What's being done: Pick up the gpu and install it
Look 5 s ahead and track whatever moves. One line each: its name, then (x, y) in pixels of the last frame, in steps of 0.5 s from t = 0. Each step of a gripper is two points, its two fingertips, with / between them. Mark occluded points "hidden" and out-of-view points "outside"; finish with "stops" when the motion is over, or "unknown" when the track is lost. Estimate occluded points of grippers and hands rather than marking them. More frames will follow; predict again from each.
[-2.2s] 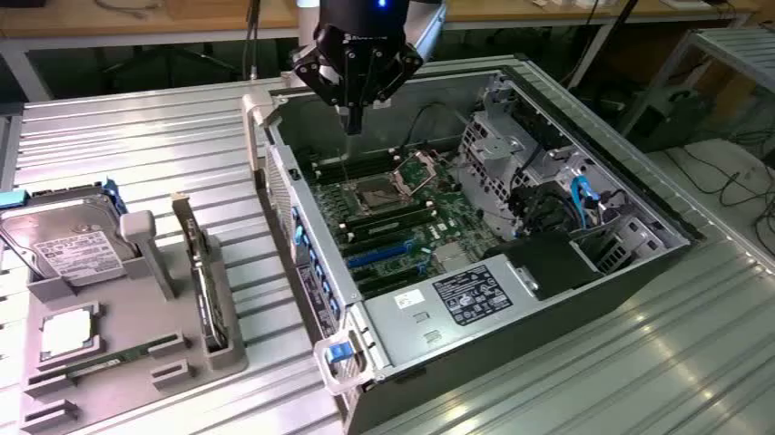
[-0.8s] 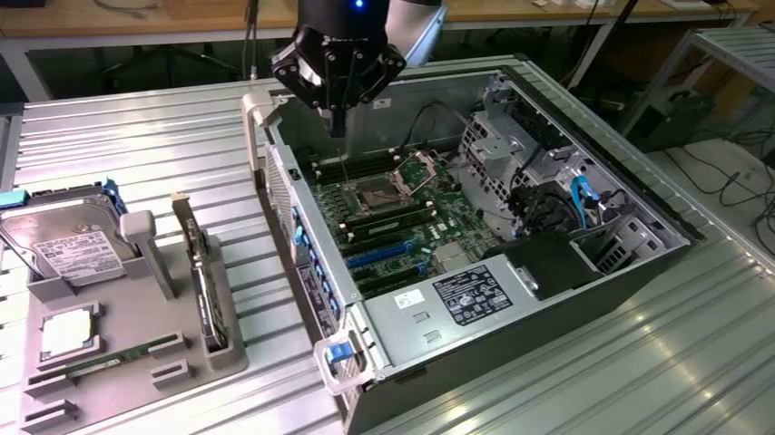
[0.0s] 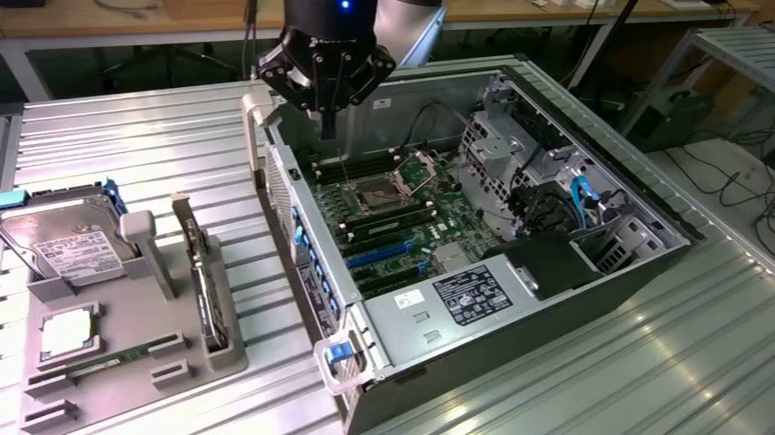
gripper: (327, 135)/(326, 135) (320, 136)/(319, 136) (312, 138)/(312, 138) (308, 139)/(307, 139) (305, 139)/(304, 139) (300, 141)/(299, 141) (294, 142)/(294, 142) (289, 143)/(288, 143) (238, 156)/(237, 156) (218, 167)/(217, 167) (210, 173)/(209, 173)

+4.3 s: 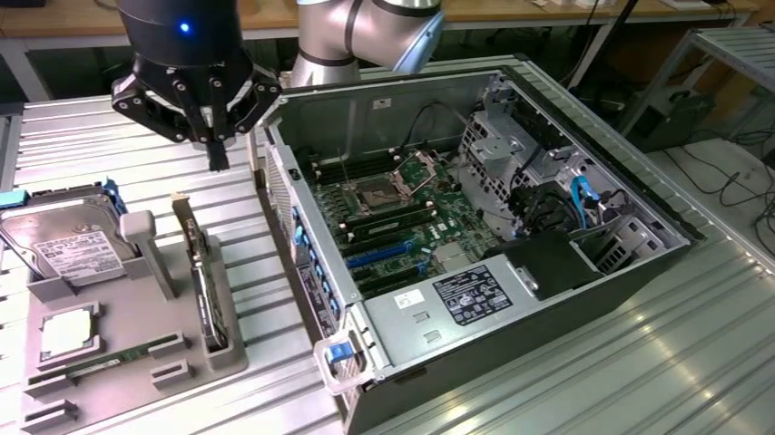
gripper: (220, 166)/(219, 166) (212, 171)/(212, 171) (206, 175)/(205, 175) (199, 180)/(198, 180) (195, 186)/(194, 186) (191, 191)/(191, 192) (188, 201)/(187, 201) (183, 207)/(183, 208) (175, 213)/(175, 213) (164, 218)/(163, 218) (161, 219)/(161, 219)

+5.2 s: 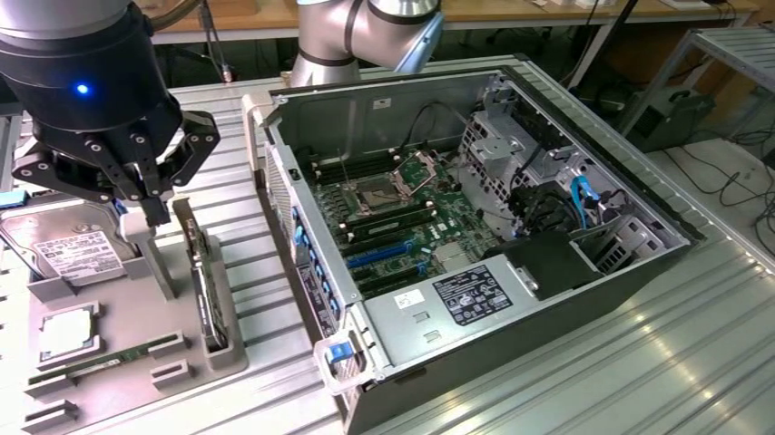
gripper: (161, 219)/(161, 219) (161, 219)/(161, 219) (162, 219)/(160, 219) (179, 214)/(142, 224) (194, 208)/(124, 226) (194, 208)/(124, 226) (194, 210)/(124, 228) (195, 214)/(125, 232) (196, 217)/(127, 235) (198, 221)/(129, 239) (199, 225)/(131, 244)

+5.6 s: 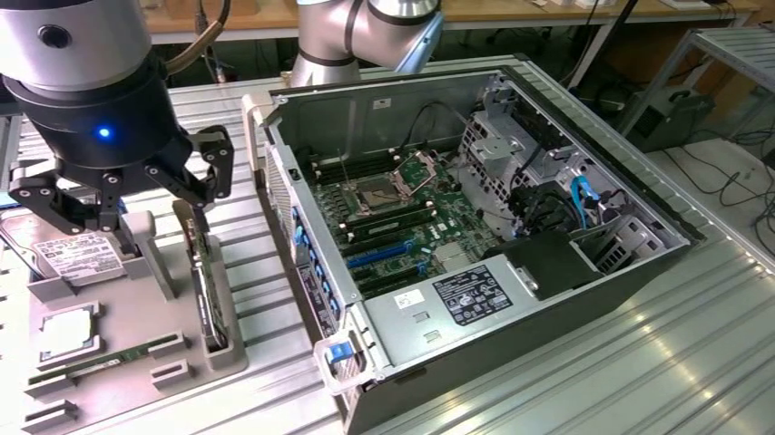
gripper: (201, 228)/(136, 247) (203, 227)/(138, 245) (202, 225)/(138, 243) (203, 226)/(139, 243) (203, 228)/(140, 245) (204, 230)/(142, 247) (205, 234)/(144, 251) (208, 241)/(148, 259) (209, 246)/(149, 263) stops

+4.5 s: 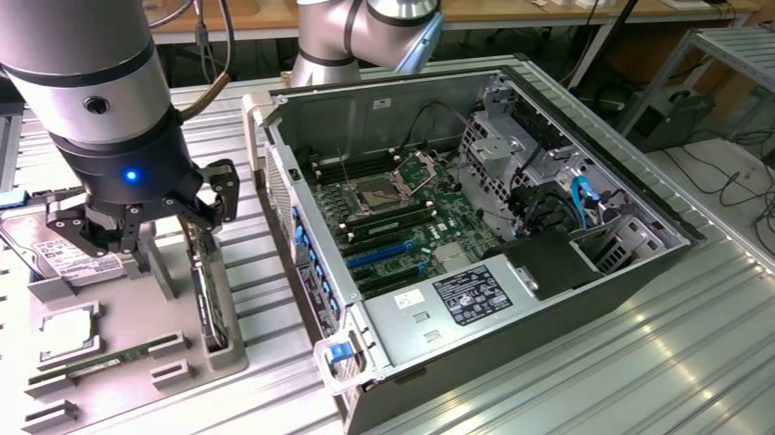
gripper: (210, 248)/(151, 265) (210, 250)/(152, 268) (211, 253)/(153, 270) (212, 255)/(154, 273) (212, 257)/(155, 274) (213, 259)/(156, 276) (214, 261)/(157, 279) (214, 263)/(158, 281) (215, 266)/(159, 284) (216, 269)/(161, 287) (217, 273)/(162, 290)

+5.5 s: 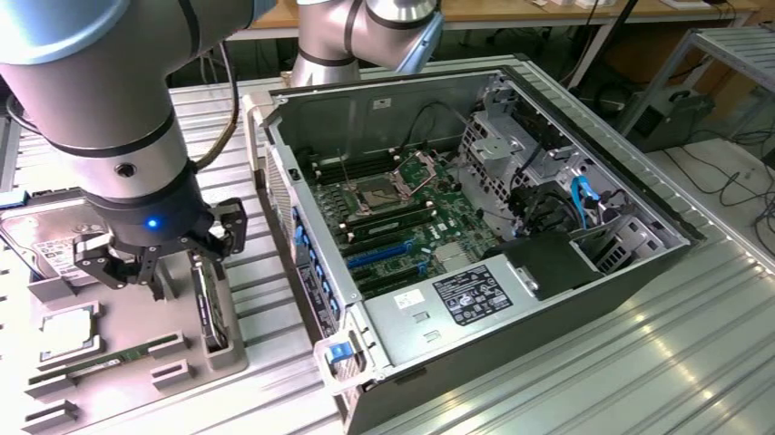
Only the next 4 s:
gripper: (219, 276)/(165, 294) (222, 282)/(169, 299) (226, 286)/(174, 303) (233, 289)/(183, 306) (228, 292)/(191, 304) (227, 292)/(191, 304) (227, 293)/(197, 303) stops

